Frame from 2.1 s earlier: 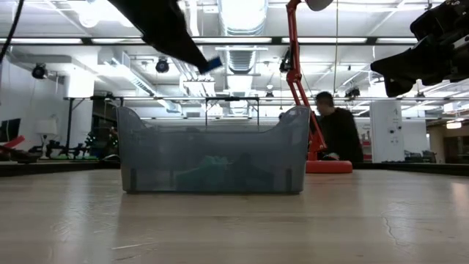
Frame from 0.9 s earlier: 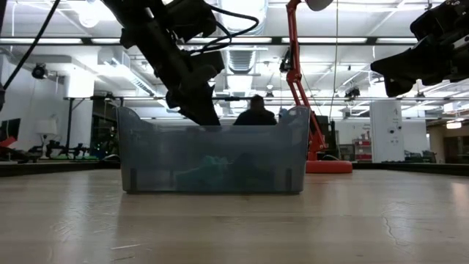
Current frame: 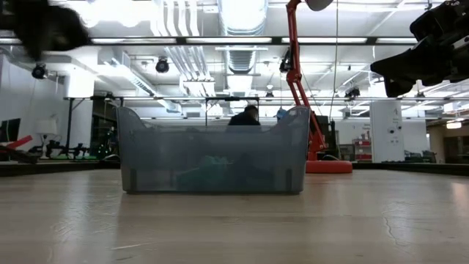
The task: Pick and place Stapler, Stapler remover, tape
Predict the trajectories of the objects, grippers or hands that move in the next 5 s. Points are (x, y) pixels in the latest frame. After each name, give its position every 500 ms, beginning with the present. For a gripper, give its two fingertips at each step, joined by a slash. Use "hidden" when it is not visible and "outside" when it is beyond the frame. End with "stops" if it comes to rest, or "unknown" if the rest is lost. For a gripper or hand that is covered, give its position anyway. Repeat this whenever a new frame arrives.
blue tape roll: hidden hidden hidden hidden (1, 141) (164, 38) (180, 65) (225, 92) (225, 103) hidden hidden
robot's left gripper: (33, 56)/outside outside outside outside outside (159, 23)/(162, 27) (172, 55)/(175, 58) (223, 84)/(226, 85) (219, 107)/(222, 107) (217, 131)/(220, 131) (213, 128)/(219, 130)

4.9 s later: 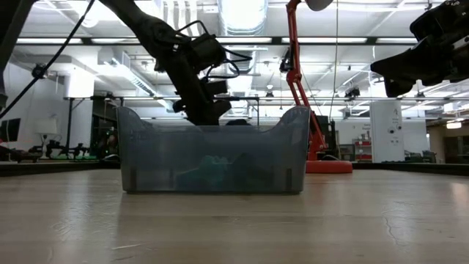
robot's left gripper: (213, 128)/(219, 130) (222, 113)/(228, 113) (230, 97)/(230, 97) (176, 84)/(176, 83) (138, 50)/(138, 49) (110, 39)/(110, 38) (96, 43)/(96, 43) (96, 72)/(93, 70) stops

